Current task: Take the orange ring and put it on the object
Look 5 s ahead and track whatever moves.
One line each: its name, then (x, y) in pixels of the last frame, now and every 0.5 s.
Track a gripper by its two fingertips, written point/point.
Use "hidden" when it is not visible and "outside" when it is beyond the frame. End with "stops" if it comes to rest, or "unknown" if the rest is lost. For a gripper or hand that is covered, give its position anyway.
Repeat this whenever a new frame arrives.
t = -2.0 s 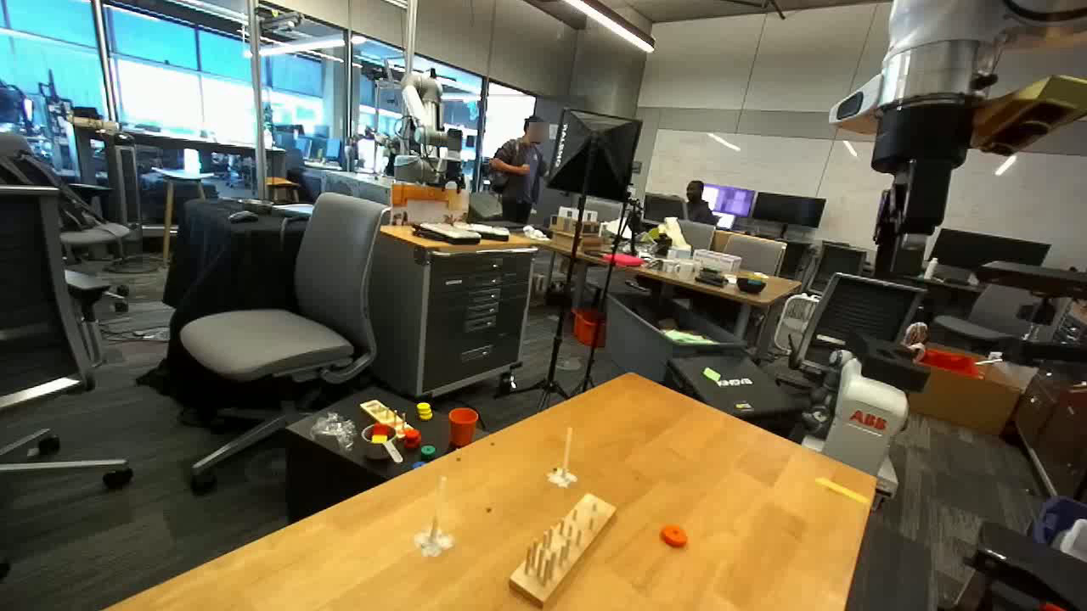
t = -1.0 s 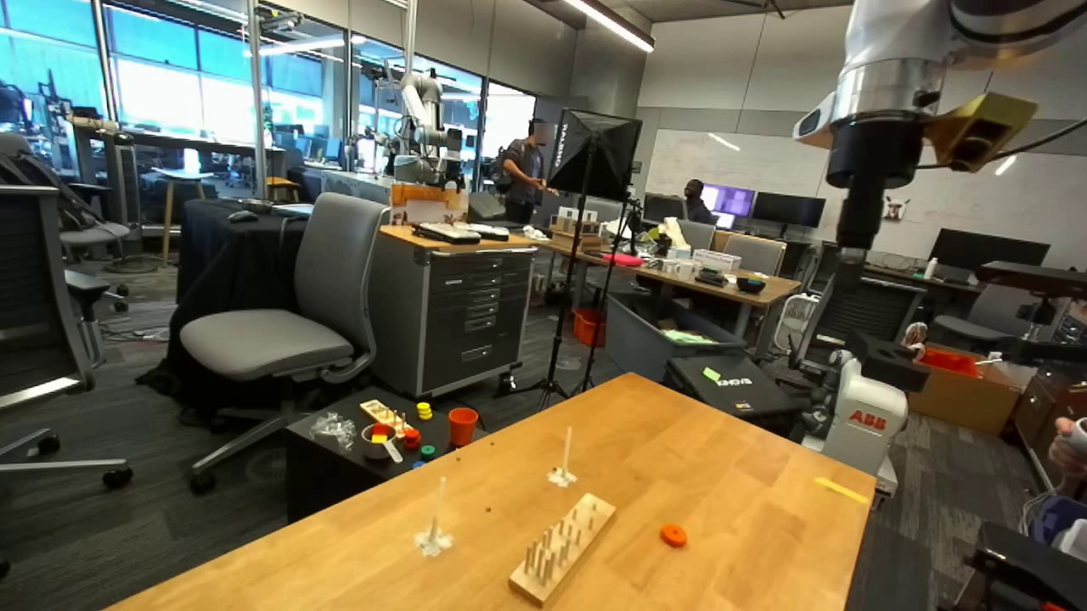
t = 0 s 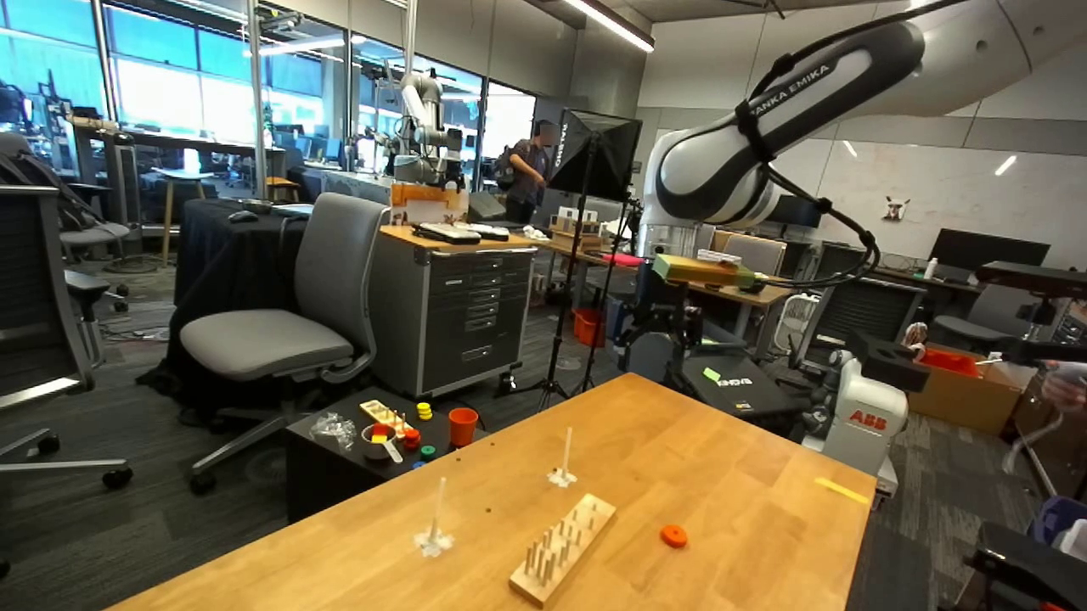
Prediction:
gripper: (675, 372)/(626, 371) (670, 387)/(621, 388) (657, 429)/(609, 432) (656, 473)/(608, 479) (674, 497)/(627, 508) (693, 498)/(650, 513) (702, 508)/(669, 532) (698, 504)/(671, 529) (704, 511)/(681, 537) (725, 509)/(705, 537) (723, 508)/(705, 537)

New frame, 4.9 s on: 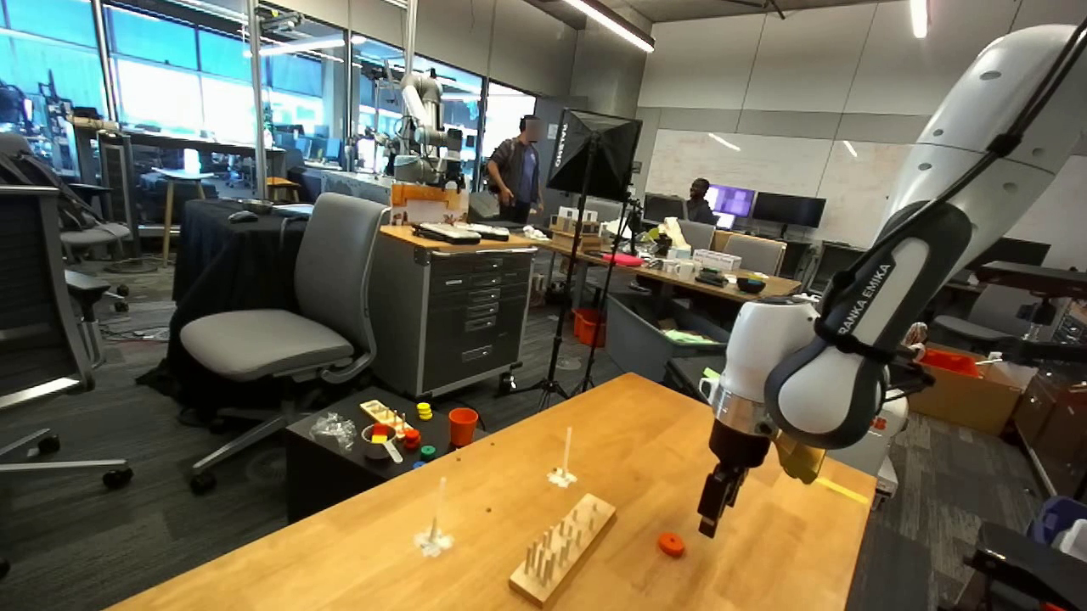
gripper: (725, 506)/(706, 535) (709, 517)/(691, 548) (683, 507)/(654, 534) (687, 514)/(649, 540) (700, 530)/(663, 561) (696, 538)/(670, 562) (692, 538)/(676, 553) (697, 518)/(666, 545) (691, 511)/(658, 539) (690, 515)/(660, 541) (686, 522)/(665, 543)

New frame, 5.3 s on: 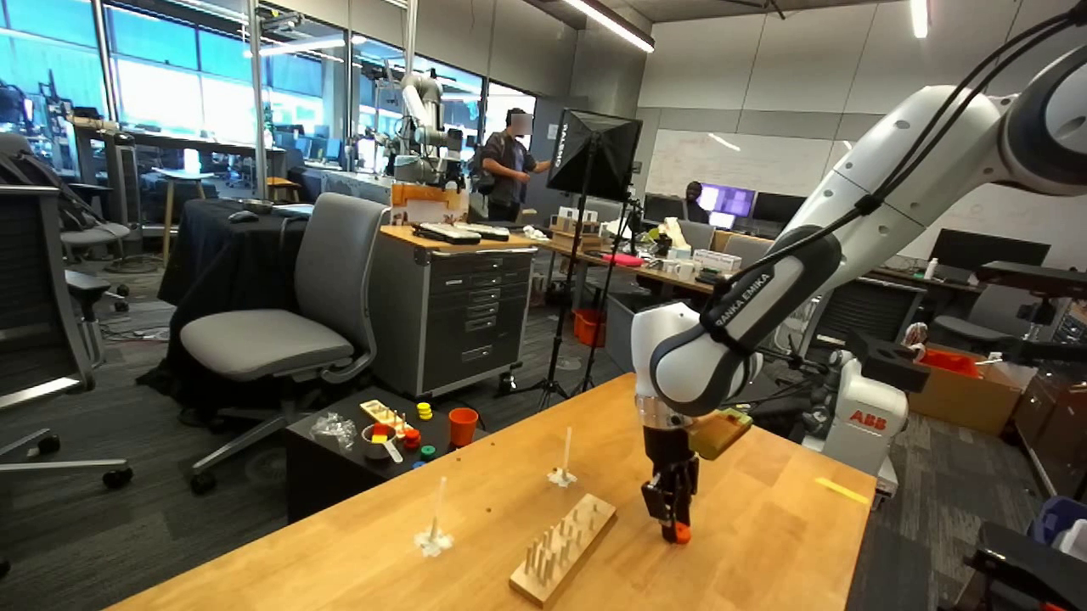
orange ring: (676, 533) (678, 530) (650, 519) (609, 510) (582, 502) (580, 506) (584, 510) (587, 510) (590, 510) (592, 517) (594, 524)
gripper: (682, 527)/(670, 540) (686, 527)/(675, 538) (656, 518)/(643, 525) (616, 509)/(600, 514) (588, 501)/(568, 505) (588, 500)/(567, 503) (599, 517)/(577, 521) (600, 516)/(579, 519) (599, 510)/(579, 513) (604, 516)/(583, 520) (609, 510)/(575, 516)

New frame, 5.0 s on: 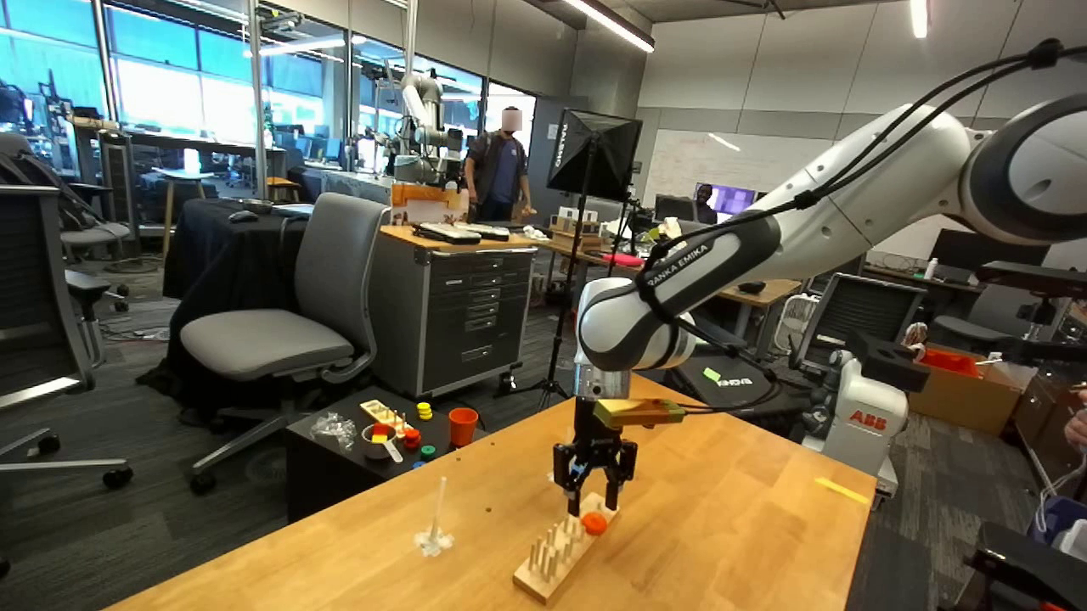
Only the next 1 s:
gripper: (609, 510)/(575, 516) (618, 451)/(574, 457) (634, 422)/(589, 430)

